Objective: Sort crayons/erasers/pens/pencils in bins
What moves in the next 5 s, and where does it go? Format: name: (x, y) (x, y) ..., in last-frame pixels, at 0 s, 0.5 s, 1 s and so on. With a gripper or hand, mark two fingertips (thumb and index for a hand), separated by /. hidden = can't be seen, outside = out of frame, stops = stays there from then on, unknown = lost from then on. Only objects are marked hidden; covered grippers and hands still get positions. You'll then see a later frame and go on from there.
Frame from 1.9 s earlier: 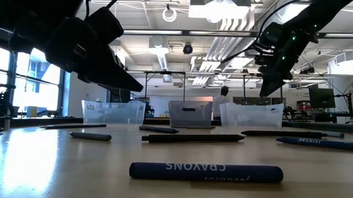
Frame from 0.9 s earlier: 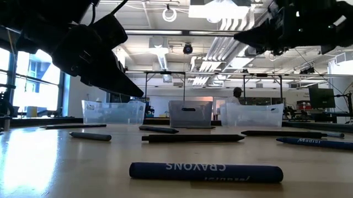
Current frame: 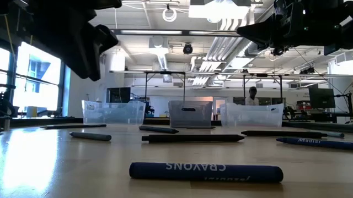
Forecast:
black pen: (284, 134) (284, 134) (284, 134) (284, 134) (284, 134) (284, 134) (284, 133) (282, 133) (256, 105) (217, 51) (205, 13)
robot's left gripper: (103, 83)/(95, 82) (93, 94)/(88, 95) (83, 111)/(83, 111) (119, 103)/(119, 103) (125, 99)/(125, 99) (130, 97)/(130, 97) (132, 94)/(132, 94) (145, 88)/(145, 88) (158, 69)/(158, 69) (162, 39)/(162, 35) (175, 7)/outside
robot's right gripper: (237, 31)/(237, 31) (237, 31)/(237, 31) (237, 31)/(237, 31) (250, 73)/(250, 73) (281, 88)/(280, 89) (305, 118)/(298, 117) (315, 138)/(309, 135) (316, 140)/(314, 140) (301, 135)/(300, 135) (234, 62)/(234, 63) (215, 29)/(214, 31)

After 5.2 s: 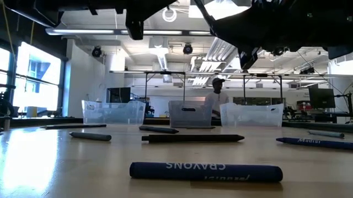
black pen: (203, 9) (196, 4) (198, 4) (182, 8) (155, 39) (126, 76) (113, 102) (114, 109) hidden hidden hidden
robot's left gripper: outside outside outside outside (150, 8)/(150, 7) (133, 67)/(133, 67) (126, 96)/(125, 97) (127, 103)/(127, 104) (127, 100)/(126, 102) (140, 75)/(140, 76) (143, 61)/(143, 61)
robot's right gripper: (213, 26)/(213, 29) (205, 17)/(204, 19) (206, 15)/(204, 21) (206, 30)/(202, 45) (219, 64)/(217, 67) (223, 78)/(223, 78) (223, 78)/(223, 78) (223, 78)/(223, 78) (223, 78)/(223, 78) (223, 78)/(223, 78) (230, 59)/(230, 59)

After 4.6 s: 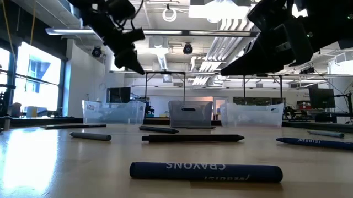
gray crayon: (90, 136) (90, 136) (90, 136) (90, 136) (90, 136) (91, 133) (91, 130) (118, 111) (161, 80) (186, 87) hidden
hand on the left: outside outside outside outside outside outside outside outside outside (62, 24)/(55, 36) (64, 37)/(58, 54)
robot's left gripper: (143, 70)/(143, 70) (141, 61)/(141, 61) (124, 59)/(123, 58) (103, 109)/(92, 111) (110, 126)/(102, 128) (103, 135)/(97, 137) (103, 136)/(100, 137) (130, 101)/(130, 101) (179, 51)/(179, 51) (191, 81)/(192, 81) (191, 102)/(191, 102)
robot's right gripper: (222, 73)/(222, 73) (230, 59)/(230, 59) (232, 67)/(232, 67) (233, 70)/(233, 70) (233, 71)/(233, 71) (233, 71)/(233, 71) (233, 72)/(233, 72) stops

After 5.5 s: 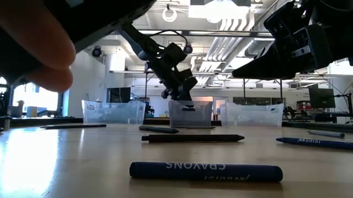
black pen: (193, 138) (193, 138) (193, 138) (193, 138) (193, 138) (193, 138) (193, 138) (176, 114) (159, 90) hidden hidden
robot's left gripper: (189, 102)/(191, 102) (190, 75)/(190, 75) (188, 63)/(188, 63) (172, 48)/(172, 48) (145, 66)/(145, 66) (132, 69)/(132, 69) (132, 69)/(132, 69) (135, 58)/(134, 55) (128, 11)/(126, 4) outside outside
robot's right gripper: (234, 74)/(234, 74) (234, 74)/(234, 74) (234, 77)/(234, 77) (237, 81)/(237, 81) (233, 83)/(232, 83) (235, 111)/(227, 109) (231, 143)/(227, 140) (223, 132)/(223, 132) (189, 98)/(189, 98) (183, 15)/(183, 16) outside

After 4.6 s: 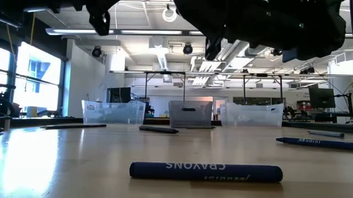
black pen: hidden hidden hidden hidden (140, 11) (127, 54) (118, 86) (116, 100) (114, 112) hidden hidden
robot's left gripper: outside outside outside outside (145, 0)/(146, 0) (132, 48)/(132, 48) (127, 93)/(127, 93) (127, 111)/(127, 111) (122, 112)/(121, 114) (123, 88)/(123, 89) (131, 55)/(131, 55)
robot's right gripper: (180, 6)/(179, 7) outside outside (170, 10)/(167, 25) (177, 55)/(177, 61) (198, 92)/(198, 92) (200, 92)/(200, 92) (198, 90)/(198, 90) stops

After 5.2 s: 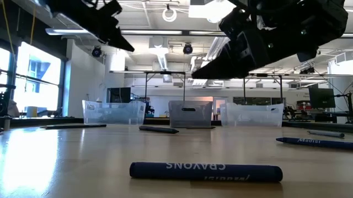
blue crayon: (317, 143) (317, 143) (317, 143) (317, 143) (316, 143) (294, 123) (259, 90) (194, 77) (190, 104) hidden hidden
robot's left gripper: (133, 49)/(133, 49) (126, 40)/(126, 40) (123, 34)/(123, 34) (123, 34)/(123, 34) (123, 34)/(123, 34) (123, 33)/(123, 33) (123, 32)/(123, 32) (123, 32)/(123, 32) (122, 31)/(122, 31) (121, 30)/(121, 30) (120, 35)/(120, 35)
robot's right gripper: (193, 76)/(193, 76) (216, 72)/(216, 72) (293, 82)/(293, 83) outside/(348, 115) (344, 148)/(337, 144) (343, 148)/(342, 148) (272, 91)/(272, 91) (201, 79)/(201, 79) (191, 110)/(192, 110) (193, 118)/(194, 118) (185, 96)/(186, 96)

